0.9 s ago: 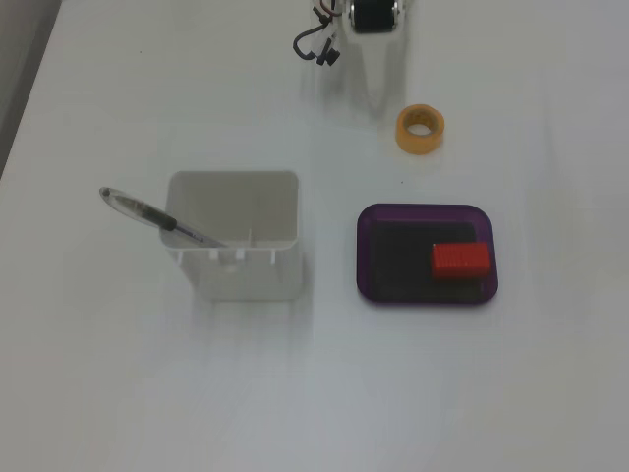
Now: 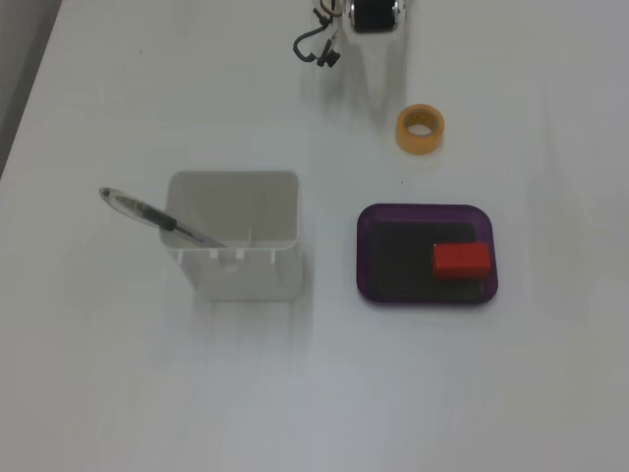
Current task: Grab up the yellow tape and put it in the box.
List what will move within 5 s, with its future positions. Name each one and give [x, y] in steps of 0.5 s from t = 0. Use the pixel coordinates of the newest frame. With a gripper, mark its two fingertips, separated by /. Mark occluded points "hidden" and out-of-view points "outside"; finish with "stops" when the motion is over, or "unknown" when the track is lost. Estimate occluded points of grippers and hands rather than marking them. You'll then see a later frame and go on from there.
yellow tape roll: [420, 129] [420, 129] [420, 129] [422, 131] [430, 136] [430, 130] [429, 124] [417, 190] [402, 234] [389, 239] [394, 248]
gripper: [376, 95]/[376, 96] [361, 94]/[360, 95] [412, 99]/[416, 118] [404, 94]/[407, 115] [420, 95]/[427, 116] [420, 94]/[425, 107] [431, 113]/[431, 113] [417, 169]/[417, 169] [409, 220]/[409, 220] [395, 223]/[395, 223] [395, 212]/[395, 227]

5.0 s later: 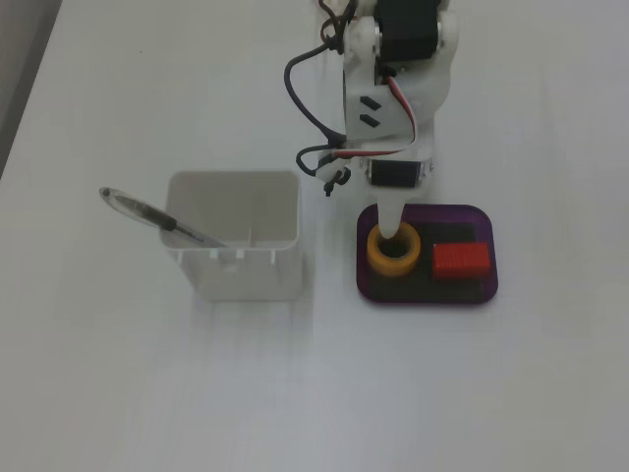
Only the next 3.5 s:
gripper: [395, 212]/[395, 227] [428, 114]/[431, 126] [383, 38]/[384, 42] [364, 98]/[363, 101] [367, 109]/[363, 113] [367, 107]/[367, 108] stops

